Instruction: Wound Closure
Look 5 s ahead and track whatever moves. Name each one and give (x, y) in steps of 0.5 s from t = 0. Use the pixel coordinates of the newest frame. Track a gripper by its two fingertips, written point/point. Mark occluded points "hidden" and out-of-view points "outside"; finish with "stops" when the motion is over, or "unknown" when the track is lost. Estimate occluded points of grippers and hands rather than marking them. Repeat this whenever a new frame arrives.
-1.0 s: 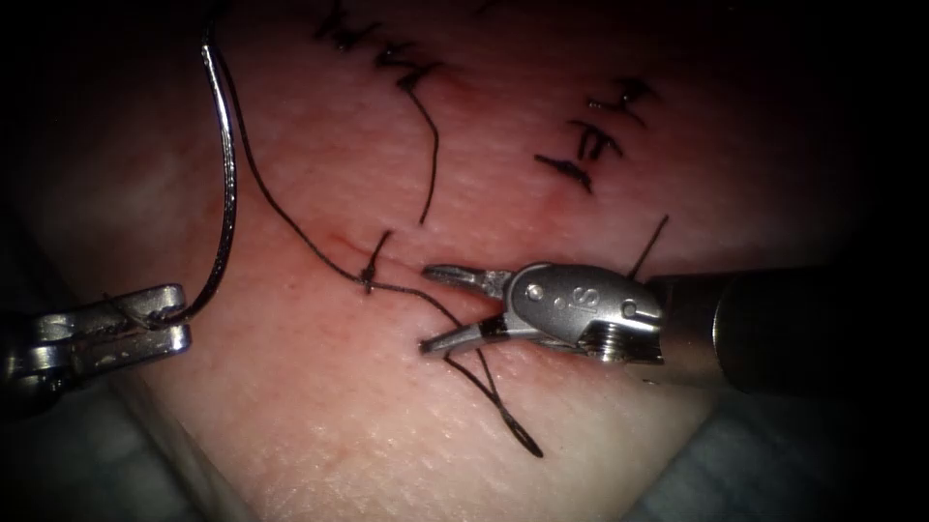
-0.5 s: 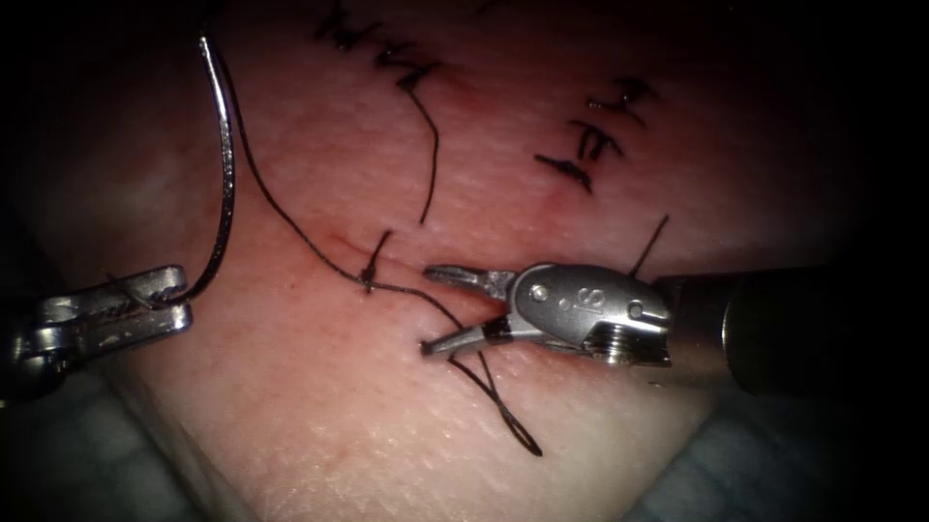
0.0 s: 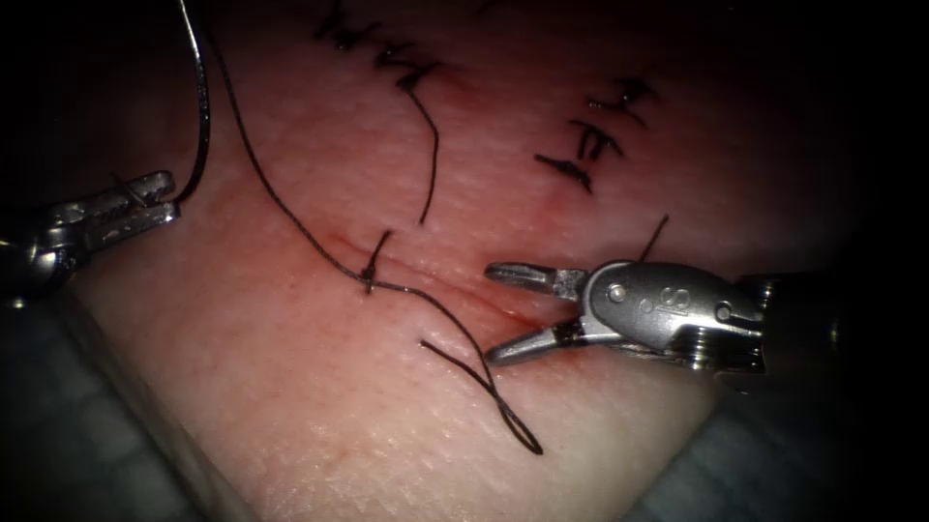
curved suture needle: (199, 97) (218, 104) (226, 107) (237, 209) (234, 216) stops
left gripper: (171, 180)/(177, 210) (206, 157)/(212, 180) (222, 151)/(226, 167) (206, 155)/(222, 218) (110, 130)/(126, 199) (98, 111)/(114, 179) (203, 127)/(209, 207) (335, 186)/(335, 242) (386, 231)/(377, 293) (418, 265)/(405, 328) (420, 268)/(406, 331)
right gripper: (486, 270)/(488, 357) (530, 278)/(531, 370) (533, 290)/(534, 380) (528, 299)/(530, 390) (530, 303)/(530, 393) (532, 296)/(533, 384) (544, 290)/(546, 377) (550, 290)/(551, 377) (555, 292)/(556, 379) (557, 299)/(559, 386) (563, 306)/(565, 393)

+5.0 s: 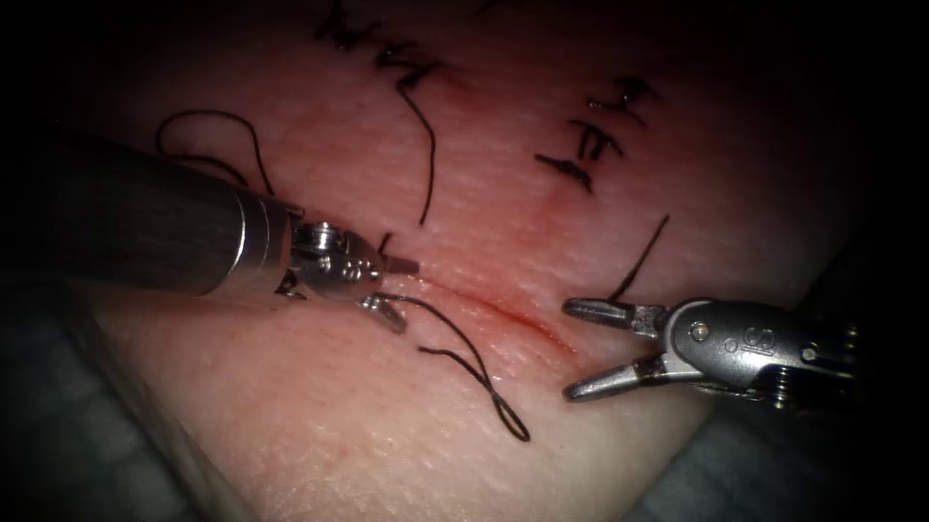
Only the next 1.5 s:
left gripper: (420, 268)/(406, 331) (411, 310)/(406, 322) (408, 302)/(404, 315) (418, 283)/(412, 294)

